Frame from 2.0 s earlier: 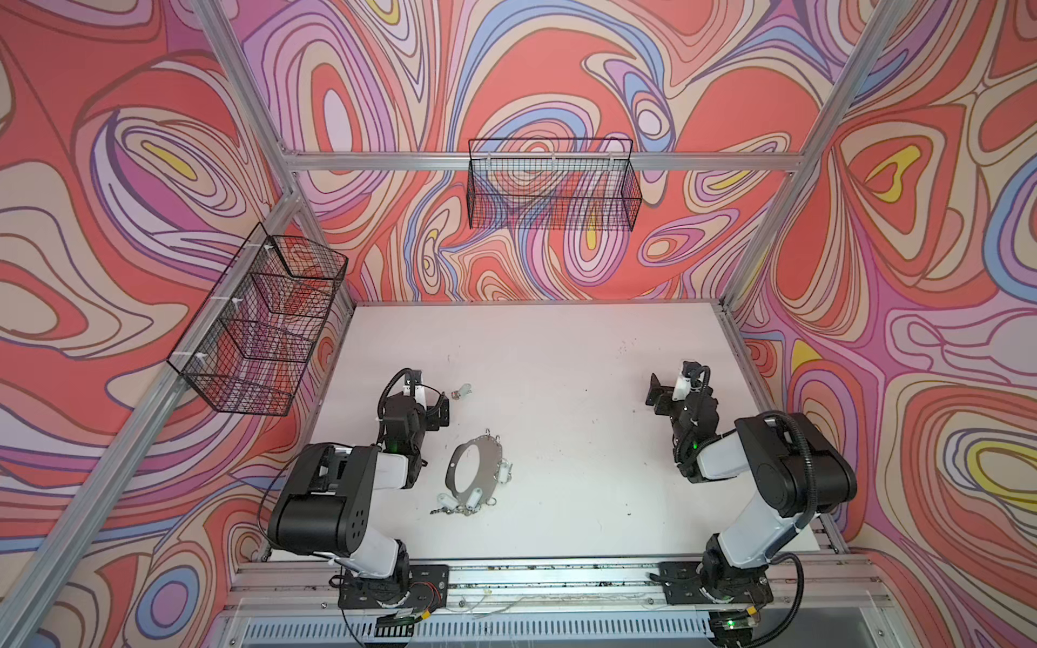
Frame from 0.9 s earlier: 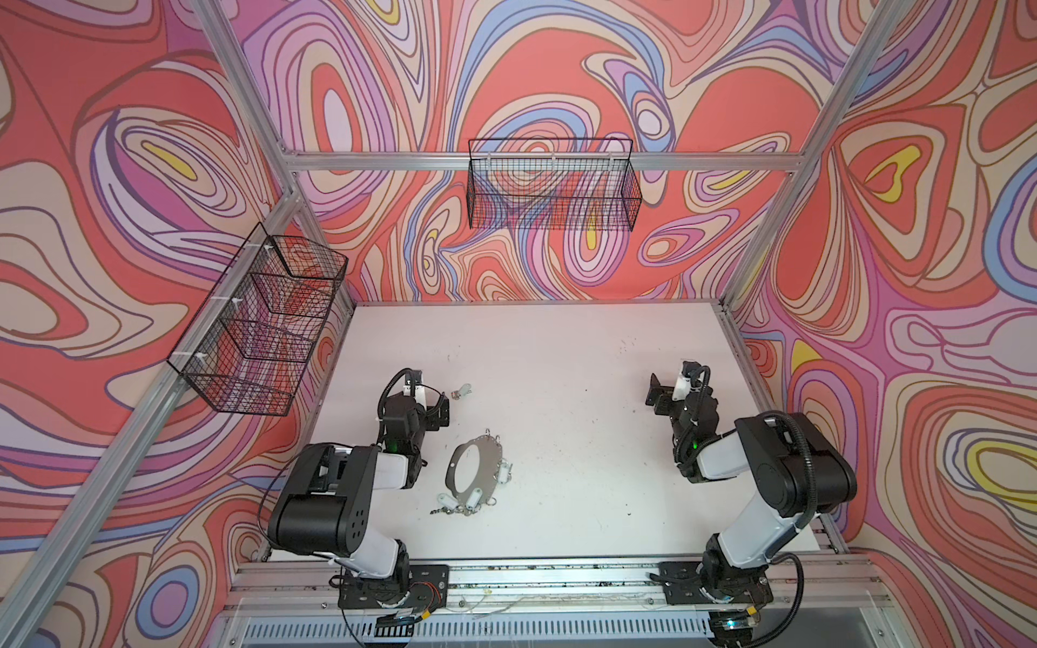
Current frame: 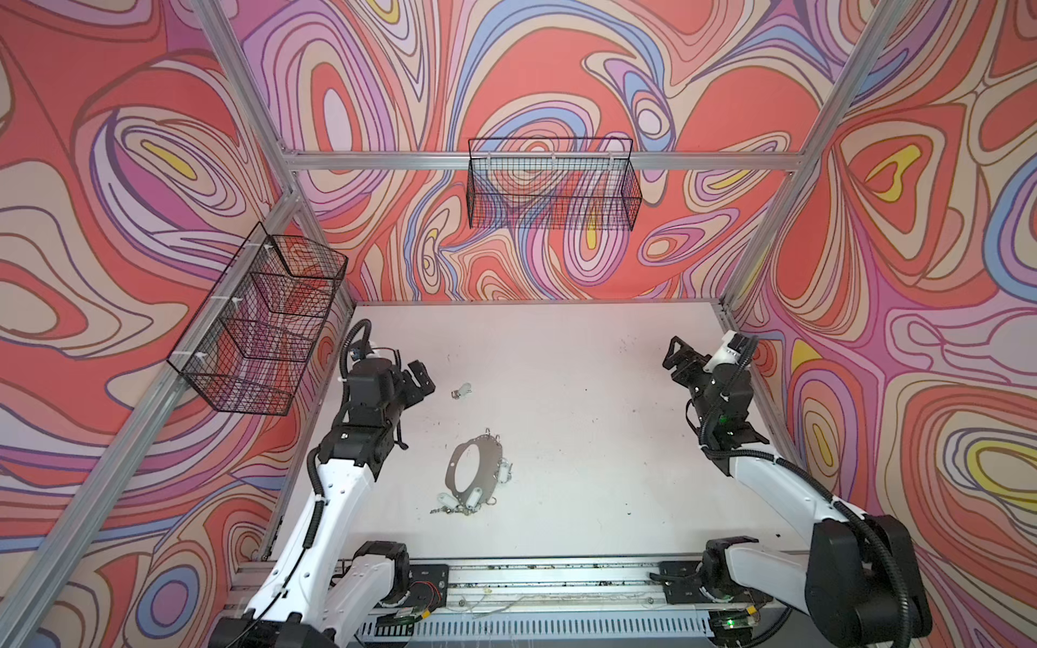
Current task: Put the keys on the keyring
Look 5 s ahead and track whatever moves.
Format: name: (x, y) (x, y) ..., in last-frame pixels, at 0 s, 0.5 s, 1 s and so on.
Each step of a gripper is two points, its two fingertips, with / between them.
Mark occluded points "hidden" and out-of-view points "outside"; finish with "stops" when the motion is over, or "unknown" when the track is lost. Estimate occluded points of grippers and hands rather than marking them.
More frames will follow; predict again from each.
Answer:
large metal keyring plate with small rings: (475, 473) (475, 473) (475, 473) (475, 473) (477, 469) (509, 428) (544, 415) (551, 416) (560, 418) (554, 401) (557, 403)
robot's left gripper: (384, 386)/(422, 366) (462, 439)/(486, 435) (491, 445)/(503, 445) (495, 440)/(503, 441) (497, 436)/(497, 436) (512, 398)/(512, 398) (538, 390)/(539, 390) (552, 398)/(552, 398) (556, 384)/(556, 384) stops
robot's right gripper: (674, 339)/(704, 356) (650, 351)/(676, 362) (631, 362)/(657, 369) (622, 366)/(650, 372) (621, 366)/(648, 372) (618, 367)/(645, 371) (609, 372)/(631, 370) (593, 382)/(598, 378) (567, 378)/(569, 372) stops

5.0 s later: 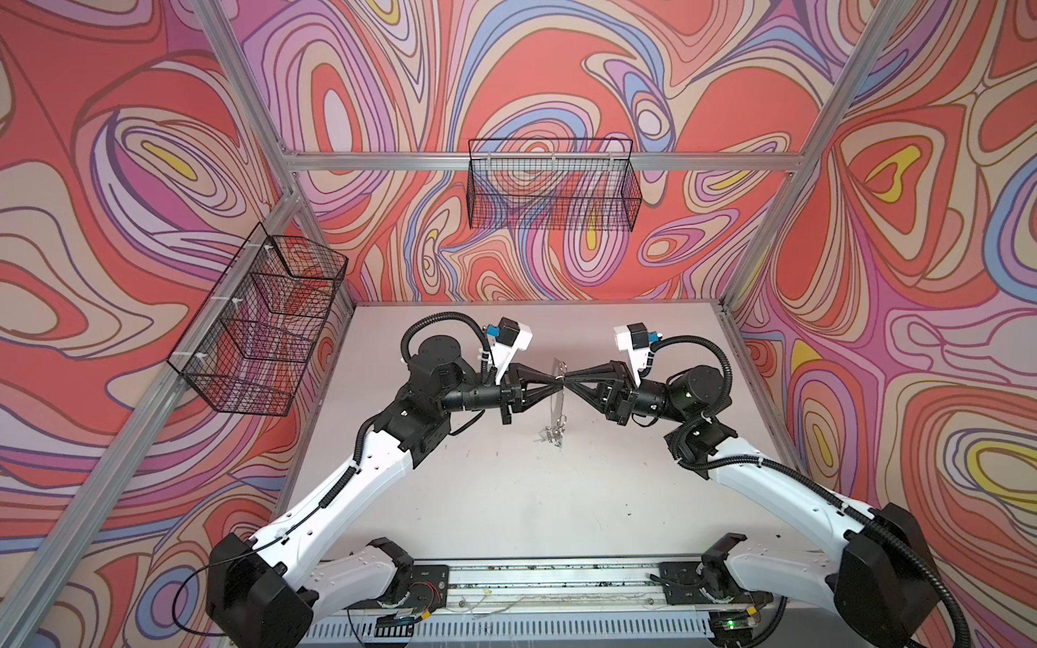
large metal keyring plate with small rings: (557, 403) (565, 423) (556, 405) (554, 410) (556, 409) (552, 418) (554, 430) (554, 429) (553, 421) (561, 393) (569, 382)
robot's left gripper: (562, 385)/(562, 385) (561, 383)/(562, 386) (547, 370)/(550, 378) (558, 379)/(559, 385) (559, 386)/(559, 387) (555, 389)/(555, 389) (552, 398)/(552, 398) (552, 398)/(552, 398) (553, 385)/(557, 393) (542, 358)/(546, 366) (565, 355)/(568, 363)
robot's right gripper: (565, 381)/(564, 378) (565, 382)/(565, 382) (565, 380)/(565, 380) (566, 380)/(566, 380) (567, 384)/(567, 379) (568, 385)/(570, 374) (559, 394)/(559, 387) (555, 399)/(555, 395) (556, 396)/(556, 396) (572, 362)/(572, 362) (582, 353)/(582, 353)

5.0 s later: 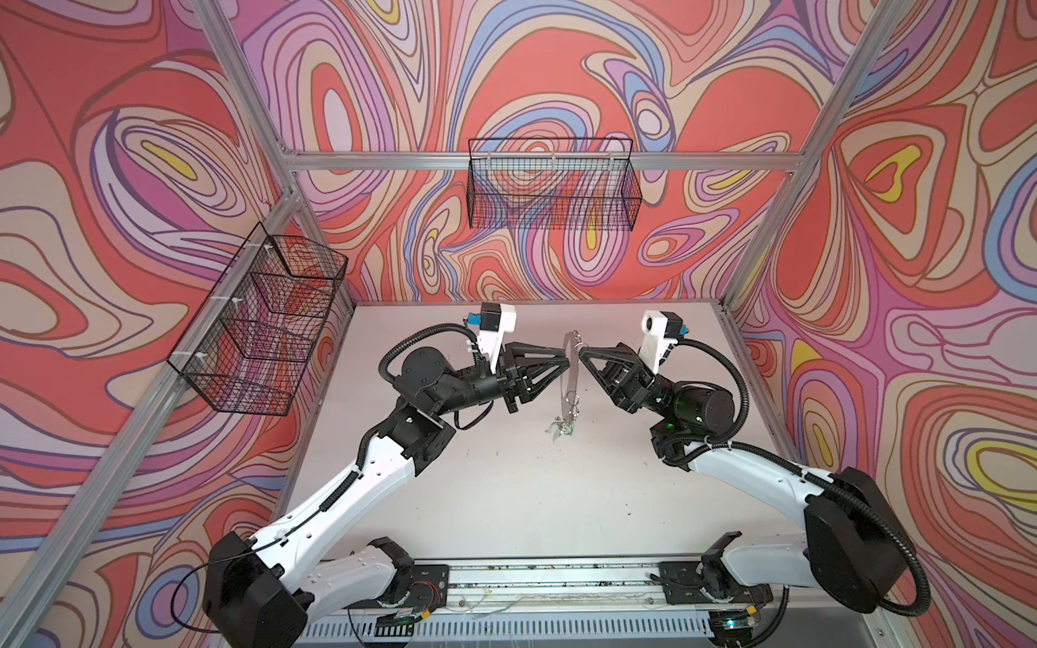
large metal keyring plate with small rings: (569, 382) (575, 387) (562, 394) (570, 402) (564, 407) (573, 413) (563, 408) (560, 413) (559, 411) (547, 410) (546, 406)
robot's left gripper: (565, 355)/(568, 363) (572, 350)/(575, 359) (577, 352)/(577, 352) (570, 363)/(570, 363) (565, 370)/(565, 370) (565, 378)/(566, 378) (565, 379)/(566, 379) (565, 379)/(565, 379) (556, 372)/(564, 385) (538, 367)/(545, 376) (543, 361)/(547, 369)
robot's right gripper: (582, 353)/(582, 353) (581, 354)/(581, 354) (581, 355)/(581, 355) (591, 361)/(592, 350) (583, 364)/(588, 355) (571, 374)/(576, 366) (569, 377)/(573, 370) (567, 378)/(567, 378) (563, 382)/(563, 382) (560, 377)/(560, 377) (552, 375)/(552, 375)

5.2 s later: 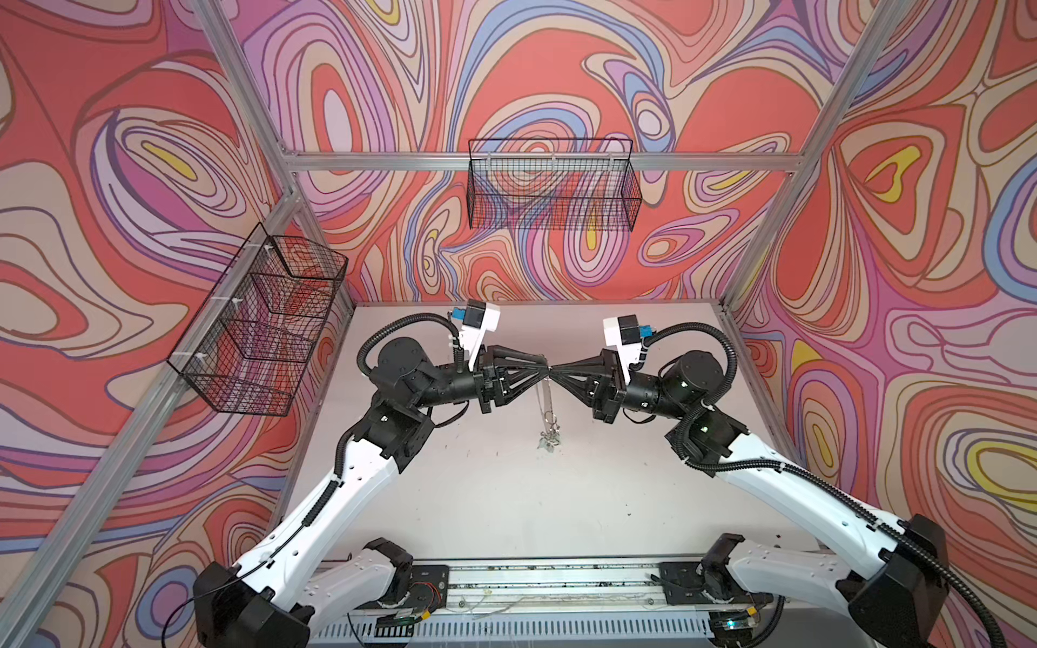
large metal keyring plate with small rings: (546, 405) (549, 405) (554, 402) (550, 406) (547, 409) (545, 411) (535, 411) (519, 409) (493, 409) (470, 420) (471, 420)
robot's left gripper: (545, 362)/(547, 370) (548, 369)/(549, 373) (553, 366)/(553, 368) (549, 369)/(549, 369) (546, 376)/(546, 376) (545, 375)/(545, 375) (537, 375)/(537, 375) (526, 381)/(526, 381) (480, 381)/(481, 381) (458, 388)/(458, 388) (457, 392)/(457, 392)
robot's right gripper: (551, 371)/(551, 371) (557, 364)/(557, 364) (556, 364)/(556, 364) (555, 366)/(555, 366) (568, 367)/(570, 352) (559, 368)/(562, 356) (558, 366)/(563, 354) (546, 363)/(553, 354) (507, 366)/(512, 365) (459, 389)/(464, 389) (453, 387)/(458, 386)

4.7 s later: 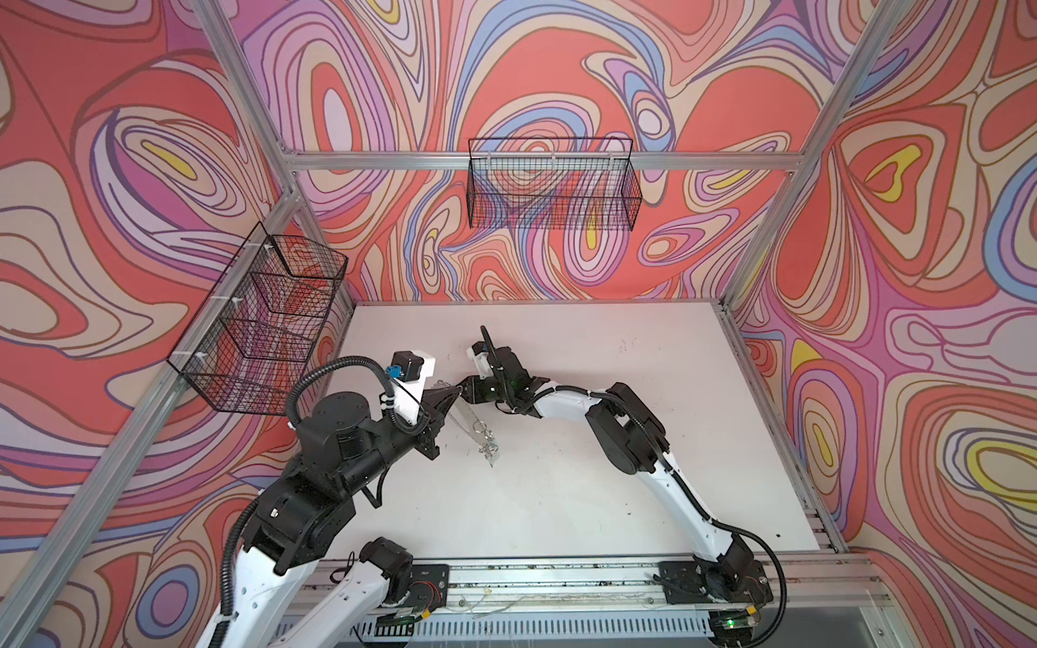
small key with pale green head: hidden hidden hidden (460, 426) hidden hidden hidden (528, 416) hidden hidden hidden
robot's left gripper: (457, 390)/(458, 390) (457, 392)/(458, 392) (468, 394)/(468, 394) (470, 392)/(470, 392) (470, 393)/(470, 394) (470, 393)/(470, 393) (473, 394)/(474, 394) stops
robot's right gripper: (453, 389)/(458, 388) (451, 385)/(457, 384) (491, 405)/(498, 405) (491, 417)/(497, 416) (450, 416)/(458, 413) (437, 425)/(446, 422) (508, 427)/(519, 425) (533, 415)/(543, 412) (520, 419)/(530, 415) (530, 415)/(530, 415) (529, 414)/(536, 411)

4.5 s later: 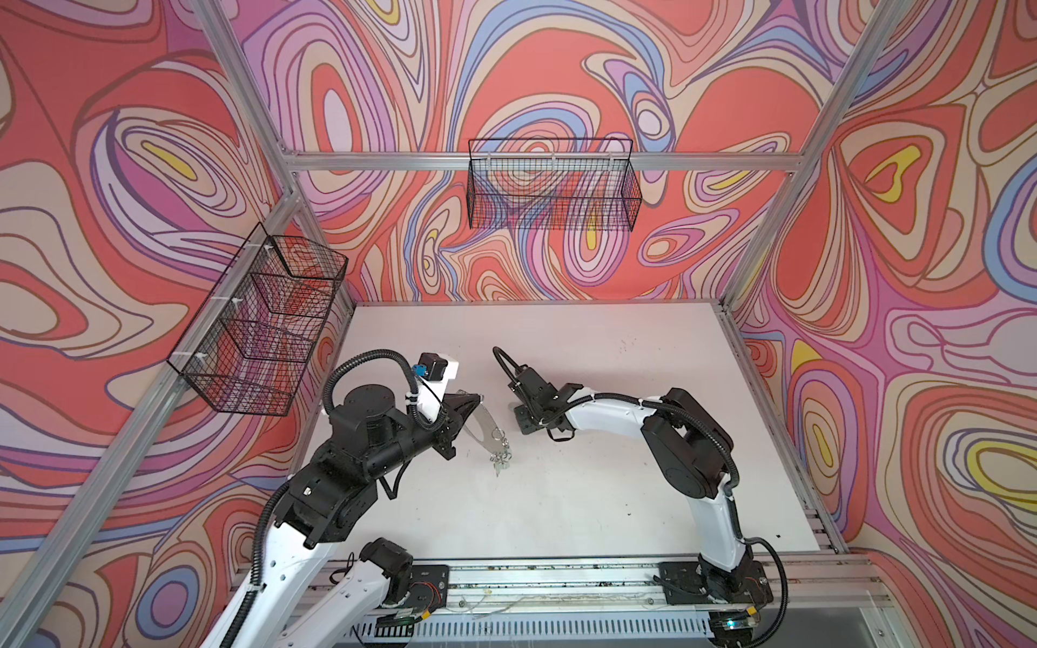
large metal keyring plate with small rings: (486, 429) (485, 427) (483, 424) (490, 428) (518, 442) (521, 436) (516, 429) (519, 432) (517, 430) (519, 433) (521, 439)
small key with pale green head: hidden hidden hidden (553, 428) (566, 436) (572, 441) hidden hidden hidden hidden (572, 454)
robot's left gripper: (478, 398)/(478, 398) (478, 398)/(478, 398) (477, 399)/(478, 399) (483, 397)/(483, 398) (519, 414)/(519, 414) stops
robot's right gripper: (530, 415)/(530, 415) (529, 414)/(536, 411) (515, 408)/(522, 406) (544, 423)/(547, 422) (589, 448)/(598, 445) (582, 443)/(593, 439) (577, 442)/(588, 437) (578, 449)/(588, 444) (579, 452)/(587, 447) (581, 446)/(581, 446) (580, 439)/(580, 439)

